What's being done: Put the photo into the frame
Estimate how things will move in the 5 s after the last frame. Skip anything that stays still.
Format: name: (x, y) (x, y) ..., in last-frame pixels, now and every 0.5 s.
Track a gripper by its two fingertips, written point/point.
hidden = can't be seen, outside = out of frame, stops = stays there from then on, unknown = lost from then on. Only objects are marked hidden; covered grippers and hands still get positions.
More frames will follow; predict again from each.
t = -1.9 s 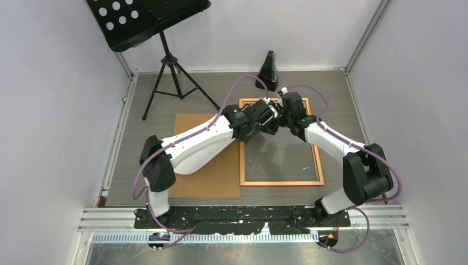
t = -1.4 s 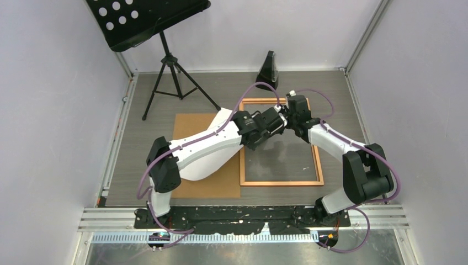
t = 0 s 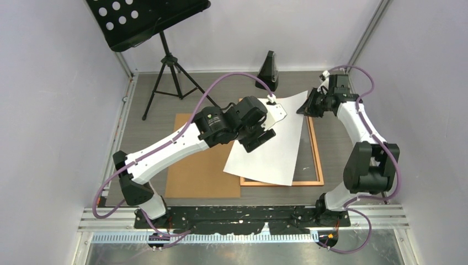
white photo sheet: (268, 139) (278, 149) (279, 141) stops
robot's right gripper: (298, 113)/(298, 113) (300, 122)/(300, 122) (299, 114)/(299, 114) (298, 110)/(298, 110) (297, 111)/(297, 111) (297, 112)/(297, 112) (297, 113)/(297, 113) (299, 115)/(299, 115) (299, 115)/(300, 115) (300, 113)/(302, 114) (299, 113)/(304, 114)

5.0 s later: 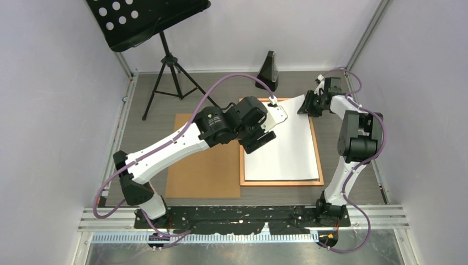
white photo sheet: (279, 139) (279, 139) (279, 140) (279, 141) (279, 141) (279, 141) (279, 141) (279, 141) (279, 141) (281, 140) (290, 139)
wooden picture frame: (279, 141) (279, 141) (279, 141) (279, 141) (279, 141) (279, 141) (279, 141) (279, 141) (279, 141) (282, 141) (290, 140)
robot's left gripper: (249, 128)/(258, 144) (248, 127)/(258, 147) (246, 127)/(258, 149) (245, 127)/(257, 150) (245, 127)/(258, 150) (244, 127)/(257, 149) (204, 121)/(220, 139) (170, 130)/(190, 138) (166, 133)/(187, 138) (164, 135)/(185, 139) (164, 137)/(184, 140)
robot's right gripper: (299, 113)/(304, 114) (298, 114)/(304, 116) (297, 114)/(303, 116) (298, 114)/(306, 117) (297, 112)/(310, 116) (288, 112)/(304, 113) (268, 127)/(283, 120) (231, 143)/(242, 131) (223, 151)/(235, 143) (226, 150)/(239, 143) (234, 148)/(247, 141)

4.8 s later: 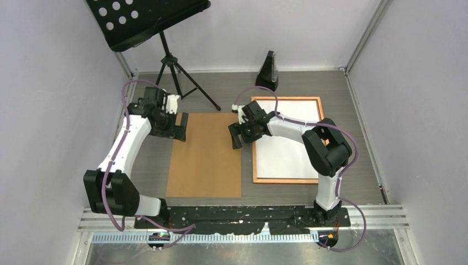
robot's left gripper: (164, 136)/(185, 139) (164, 141)/(184, 143) (169, 147)/(188, 146) (167, 151)/(186, 148) (169, 155)/(187, 151) (171, 156)/(189, 153) (168, 157)/(187, 156) (168, 156)/(187, 154) (172, 156)/(190, 153) (179, 153)/(196, 149) (182, 153)/(198, 149)
robot's right gripper: (234, 148)/(247, 141) (232, 148)/(246, 143) (227, 148)/(240, 144) (228, 146)/(240, 143) (228, 146)/(240, 143) (227, 146)/(239, 144) (225, 146)/(235, 147) (225, 135)/(233, 137) (226, 127)/(231, 129) stops

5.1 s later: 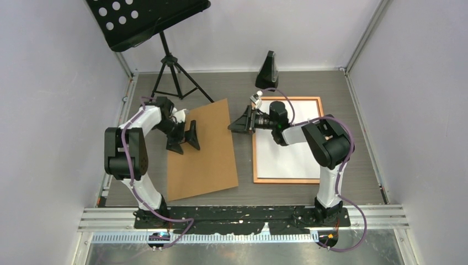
robot's left gripper: (184, 153)/(200, 149) (189, 154)/(204, 150) (189, 154)/(204, 150) (171, 149)/(190, 149) (161, 159)/(180, 157) (165, 163)/(183, 160) (166, 166)/(184, 162) (166, 166)/(184, 162) (176, 163)/(191, 159) (181, 162)/(195, 157) (186, 160)/(199, 156)
robot's right gripper: (228, 128)/(230, 130) (230, 130)/(233, 133) (234, 133)/(235, 133) (235, 135)/(243, 135) (230, 140)/(241, 140) (226, 144)/(236, 143) (224, 143)/(232, 144) (225, 141)/(231, 143) (220, 123)/(223, 124) (218, 122)/(218, 124) (215, 132)/(218, 133)

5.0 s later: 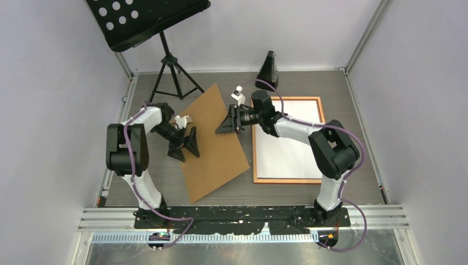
white photo sheet: (290, 139) (290, 139) (290, 139) (290, 139) (290, 139) (290, 139) (290, 139) (291, 139) (294, 139) (303, 139) (306, 138)
wooden picture frame: (290, 140) (290, 140) (290, 140) (290, 140) (290, 140) (290, 140) (291, 140) (291, 140) (294, 140) (303, 139) (306, 139)
brown backing board: (209, 143) (213, 143) (218, 137) (229, 96) (226, 88) (225, 94) (220, 99) (214, 103) (214, 105) (218, 103) (223, 96)
robot's left gripper: (186, 160)/(200, 156) (188, 159)/(201, 155) (186, 148)/(201, 146) (188, 107)/(204, 104) (199, 83)/(213, 73) (199, 87)/(210, 71) (200, 93)/(209, 77) (201, 99)/(209, 83) (205, 95)/(209, 87) (205, 95)/(206, 93) (205, 93)/(206, 92)
robot's right gripper: (215, 132)/(219, 133) (224, 137)/(226, 137) (230, 131)/(230, 131) (237, 97)/(238, 96) (231, 89)/(231, 89) (229, 101)/(229, 100) (223, 104)/(223, 103) (216, 105)/(218, 104) (212, 110)/(214, 107) (210, 115)/(216, 108) (208, 117)/(221, 102)

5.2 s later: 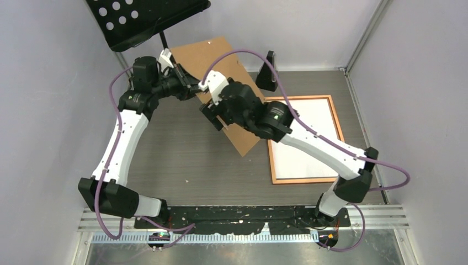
brown backing board: (224, 93) (224, 107) (233, 118) (239, 124) (241, 126) (241, 128) (241, 129) (241, 123) (244, 119) (248, 116) (261, 117)
robot's left gripper: (207, 87)/(207, 85) (204, 91)/(205, 91) (210, 100)/(211, 100) (214, 106)/(214, 106) (215, 107)/(215, 107) (215, 106)/(215, 106) (218, 98)/(218, 98) (217, 93)/(217, 93) (217, 91)/(217, 91) (219, 94)/(219, 93) (221, 102)/(222, 96)
robot's right gripper: (214, 113)/(230, 96) (268, 101)/(287, 91) (277, 105)/(294, 98) (278, 113)/(289, 109) (278, 124)/(283, 118) (277, 125)/(281, 119) (276, 123)/(279, 119) (275, 122)/(278, 119) (268, 123)/(269, 121) (274, 122)/(274, 122) (288, 117)/(288, 117)

